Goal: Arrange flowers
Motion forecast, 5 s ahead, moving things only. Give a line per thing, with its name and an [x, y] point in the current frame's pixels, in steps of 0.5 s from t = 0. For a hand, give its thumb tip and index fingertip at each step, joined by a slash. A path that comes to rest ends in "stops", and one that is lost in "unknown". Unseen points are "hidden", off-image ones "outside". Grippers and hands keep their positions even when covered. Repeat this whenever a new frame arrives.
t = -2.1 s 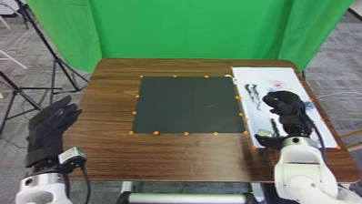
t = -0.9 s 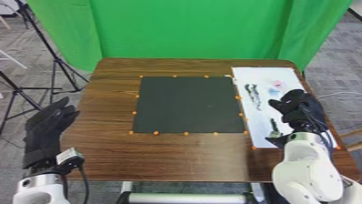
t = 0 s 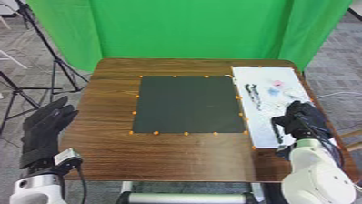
single leafy green stem: [277, 131] [277, 131] [277, 131] [277, 131] [277, 131] [277, 131] [278, 131] [278, 131] [276, 128] [271, 116] [239, 96]
right: [273, 120]/[287, 108] [265, 128]/[278, 116] [268, 133]/[281, 121] [270, 134]/[282, 123] [269, 134]/[281, 123] [272, 133]/[281, 123] [273, 132]/[280, 124] [272, 131]/[280, 124] [270, 129]/[278, 122] [266, 118]/[274, 111] [233, 98]/[241, 90]

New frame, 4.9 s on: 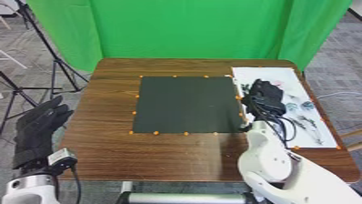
single leafy green stem: [247, 98] [214, 90] hidden hidden hidden [158, 122] stops
left: [53, 111]/[61, 97] [55, 112]/[63, 98] [64, 110]/[73, 97] [76, 105]/[84, 92] [78, 104]/[86, 91] [81, 104]/[88, 90] [78, 105]/[85, 92] [67, 109]/[75, 95] [63, 114]/[71, 100] [59, 119]/[66, 105] [60, 120]/[67, 105]
right: [242, 101]/[250, 92] [200, 94]/[208, 85] [170, 109]/[177, 98] [159, 120]/[164, 111] [157, 120]/[161, 112] [155, 121]/[158, 113] [145, 118]/[156, 105] [144, 109]/[158, 95] [155, 109]/[168, 97] [197, 97]/[210, 86] [250, 91]/[264, 82]

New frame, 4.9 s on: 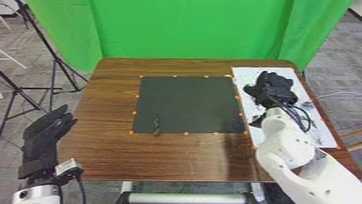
left: [59, 121]/[67, 106] [61, 119]/[68, 104] [63, 117]/[70, 102] [66, 117]/[72, 101] stops
right: [245, 88]/[259, 80] [272, 102]/[287, 93] [287, 112]/[302, 102] [294, 118]/[310, 108] [299, 123]/[313, 113] [298, 126]/[311, 116] [298, 129]/[309, 119] [300, 124]/[310, 114] [304, 120]/[316, 110] [303, 124]/[317, 116] [303, 128]/[315, 120]

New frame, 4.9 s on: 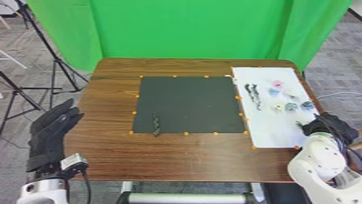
branched sprig with tufted tips: [310, 131] [309, 132] [285, 114] [260, 95] [228, 86] [207, 89] [194, 99] [186, 107] [182, 110] [178, 114] [177, 116]
left: [65, 116]/[72, 100] [65, 116]/[72, 100] [65, 115]/[73, 100] [66, 115]/[73, 99] [67, 113]/[74, 98] [70, 111]/[78, 96] [76, 109]/[83, 95] [81, 108]/[88, 93] [86, 107]/[93, 92] [92, 106]/[99, 91] [94, 106]/[101, 91]
right: [303, 127]/[316, 120] [304, 131]/[312, 124] [280, 113]/[288, 106] [255, 95]/[264, 87] [224, 85]/[232, 78] [204, 88]/[211, 80] [192, 98]/[198, 90] [184, 106]/[190, 97] [180, 109]/[186, 101] [176, 113]/[181, 105] [174, 114]/[180, 105]

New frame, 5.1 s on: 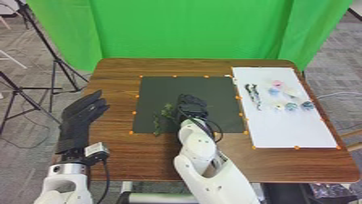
left: [94, 106]/[101, 91] [93, 105]/[100, 91] [87, 108]/[94, 93] [81, 110]/[88, 95] [75, 113]/[81, 97] [76, 112]/[83, 96] stops
right: [174, 114]/[180, 105] [172, 116]/[180, 105] [185, 104]/[194, 93] [198, 92]/[209, 82] [212, 80]/[223, 71] [235, 84]/[247, 76] [247, 87]/[257, 79] [248, 95]/[256, 88] [249, 95]/[255, 88] [248, 94]/[254, 87] [245, 88]/[251, 82]

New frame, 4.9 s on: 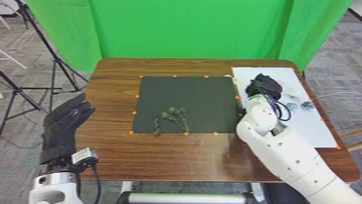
forked dark green leafy sprig: [253, 91] [244, 79] [233, 80] [224, 95] [216, 110] [214, 115] [210, 117] [208, 118] stops
right: [247, 91]/[253, 84] [239, 77]/[246, 71] [227, 84]/[235, 76] [220, 97]/[228, 90] [214, 112]/[222, 104] [212, 119]/[220, 111] [211, 120]/[219, 112] [209, 120]/[219, 111] [208, 119]/[219, 110] [211, 106]/[225, 101] [237, 88]/[251, 81]

